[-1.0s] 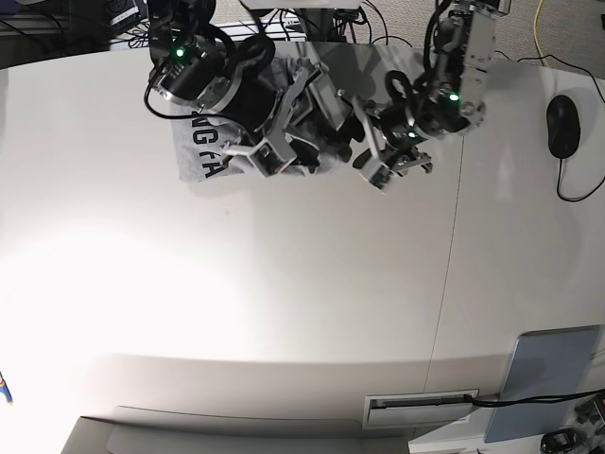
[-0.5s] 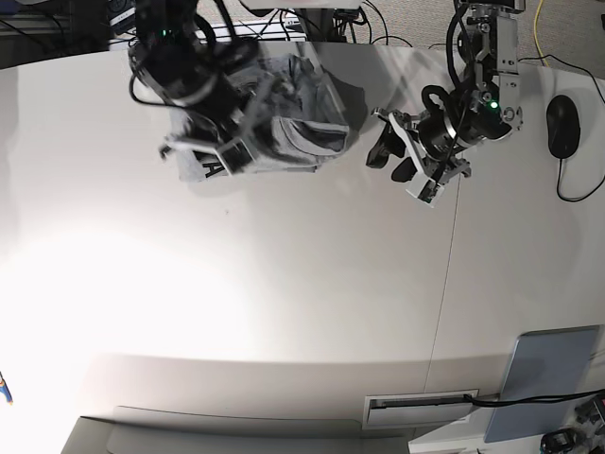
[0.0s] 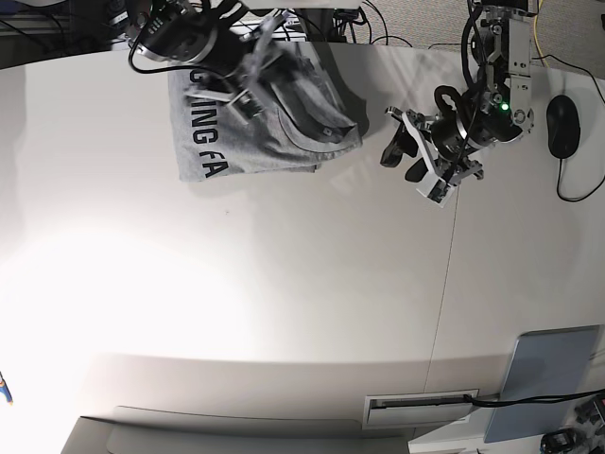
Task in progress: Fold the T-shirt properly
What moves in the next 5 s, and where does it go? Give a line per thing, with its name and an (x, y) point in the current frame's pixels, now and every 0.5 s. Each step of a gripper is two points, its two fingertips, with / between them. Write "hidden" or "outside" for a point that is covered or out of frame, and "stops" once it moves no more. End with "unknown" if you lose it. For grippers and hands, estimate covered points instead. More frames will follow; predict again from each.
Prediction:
grey T-shirt with black lettering: (259, 116) (261, 113) (260, 114) (258, 115) (280, 133) (308, 155) (319, 164) stops
robot's left gripper: (408, 179)/(386, 166) (376, 161)/(372, 157) (307, 94)/(305, 90) (296, 71)/(294, 67) (334, 160)/(332, 158) (362, 243)/(359, 240) (396, 246)/(394, 246) (457, 104)/(455, 104) outside outside (405, 14)/(397, 16)
robot's right gripper: (295, 68)/(276, 84) (245, 138)/(230, 147) (210, 163)/(205, 165) (191, 190)/(186, 192) (178, 175)/(173, 177) (249, 115)/(245, 117) (170, 116)/(168, 117) (115, 21)/(113, 21) outside outside (169, 13)/(168, 13)

